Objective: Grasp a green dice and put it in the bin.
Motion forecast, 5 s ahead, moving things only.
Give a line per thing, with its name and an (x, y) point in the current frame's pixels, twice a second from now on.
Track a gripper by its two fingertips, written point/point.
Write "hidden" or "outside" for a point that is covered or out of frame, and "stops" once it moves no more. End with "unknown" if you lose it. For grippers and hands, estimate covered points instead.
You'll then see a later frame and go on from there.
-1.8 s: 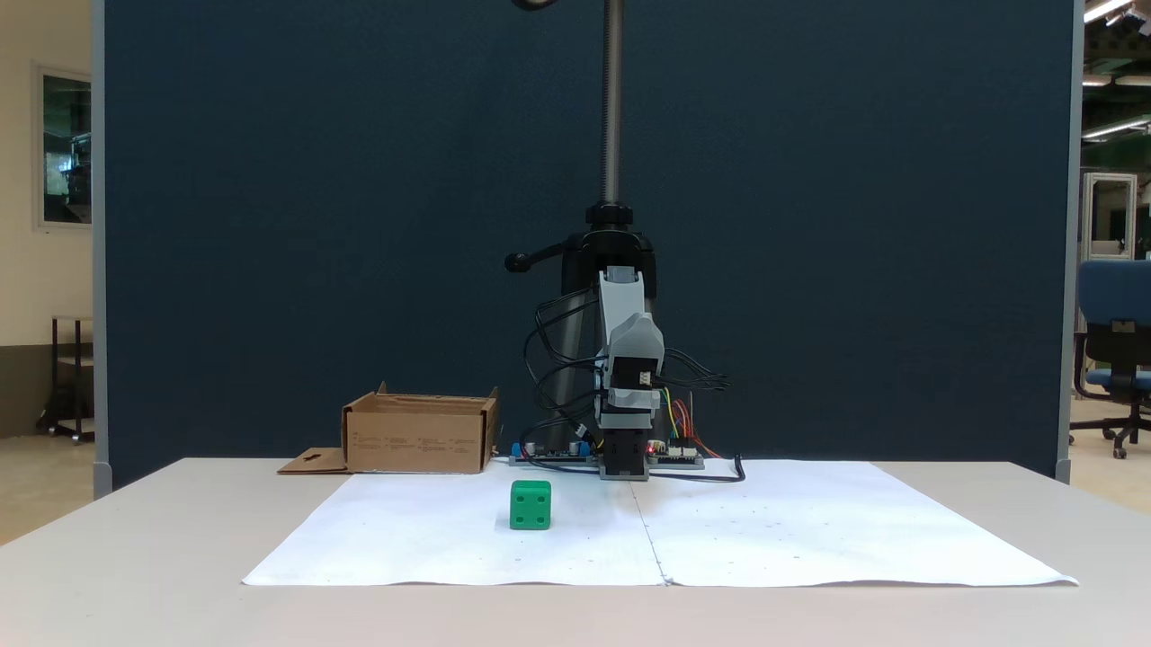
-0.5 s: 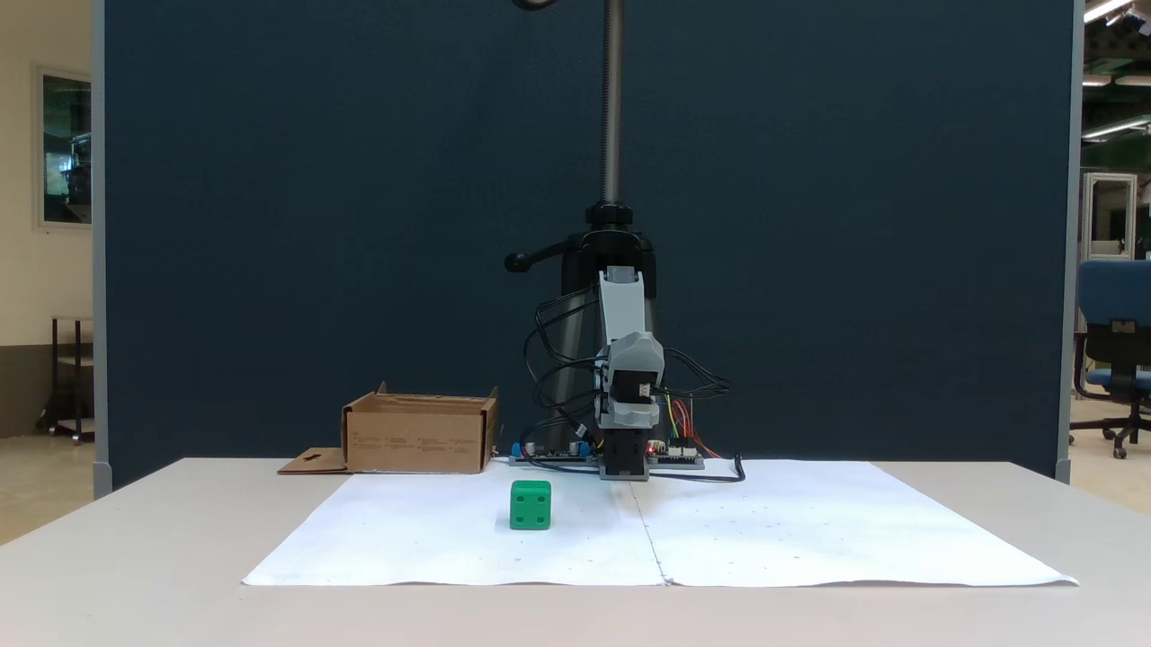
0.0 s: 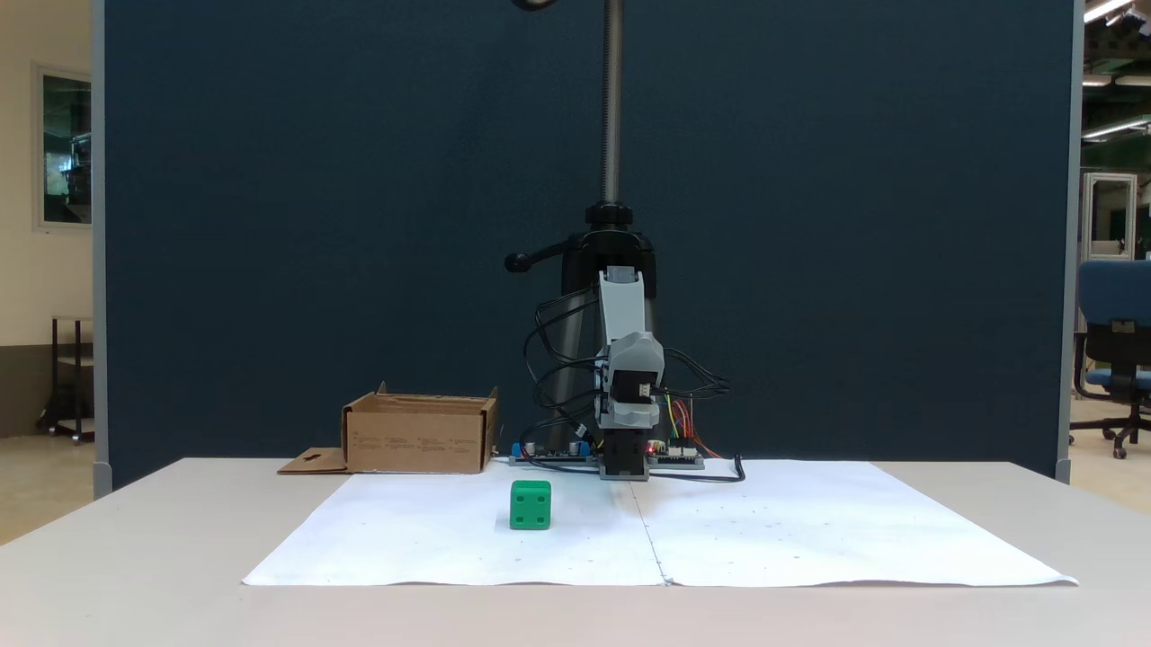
gripper: (651, 322)/(651, 382) (651, 322)/(651, 382) (637, 332)/(636, 393) (608, 330)/(610, 379) (541, 385)/(548, 412) (525, 422)/(529, 434) (523, 453)/(527, 457) (530, 483)/(533, 481) (524, 509)/(527, 503) (521, 526)/(524, 519) (520, 535)/(524, 527)

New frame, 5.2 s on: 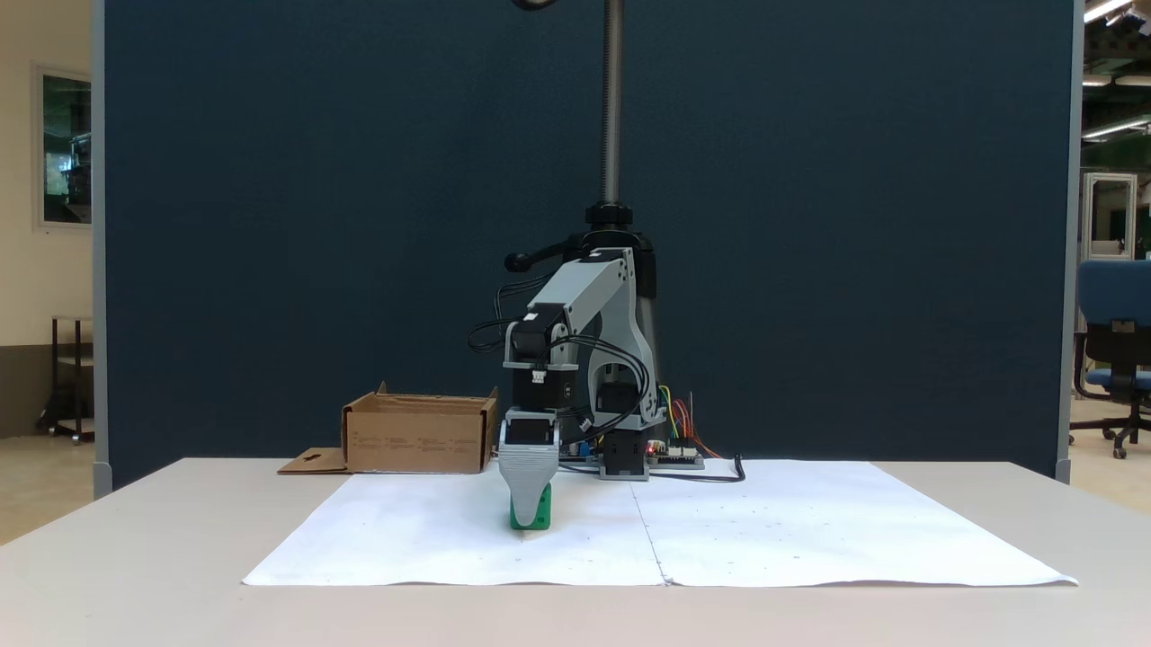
green dice: (530, 505) (530, 505) (530, 505) (517, 481) (503, 457) (458, 412) (438, 403) (418, 395) hidden hidden hidden
gripper: (517, 535)/(521, 528) (519, 539)/(522, 532) (514, 539)/(518, 532) (514, 540)/(517, 534) (512, 537)/(514, 533) (380, 371)/(403, 390) (347, 328)/(363, 346) (365, 378)/(384, 391) (354, 374)/(390, 395) (312, 270)/(338, 313) (429, 144)/(440, 210)

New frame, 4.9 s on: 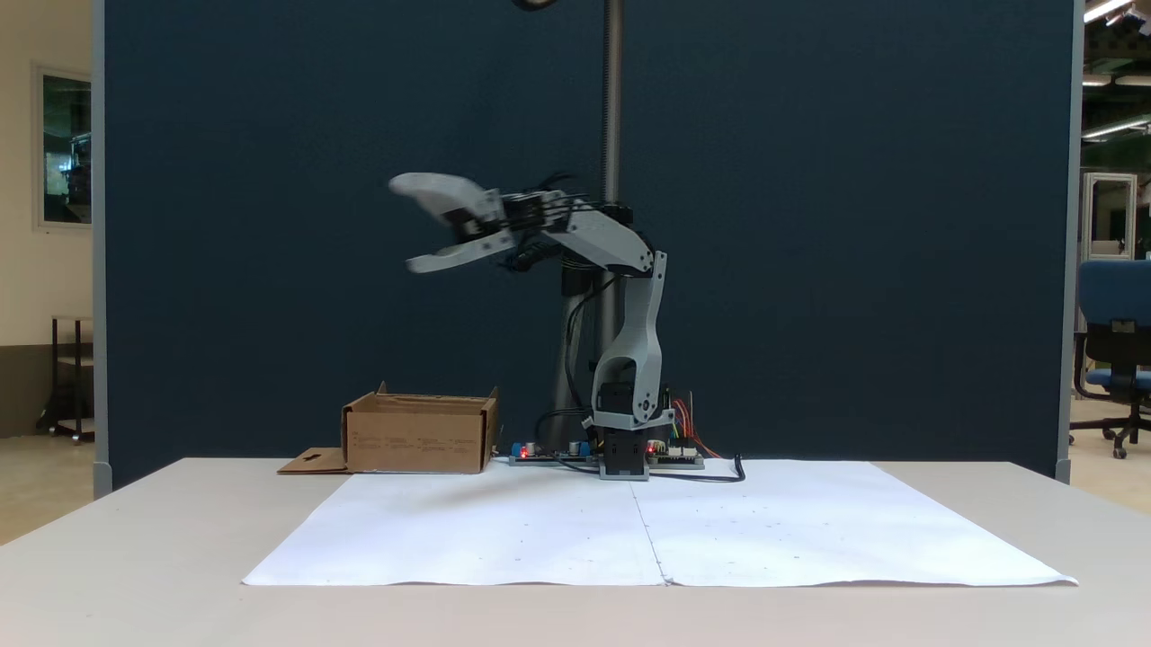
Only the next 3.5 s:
gripper: (399, 149)/(410, 212) (620, 211)/(628, 277) (638, 346)/(639, 403) (641, 374)/(637, 431) (644, 320)/(641, 379) (642, 277)/(640, 331) (645, 283)/(644, 338) (647, 286)/(645, 342)

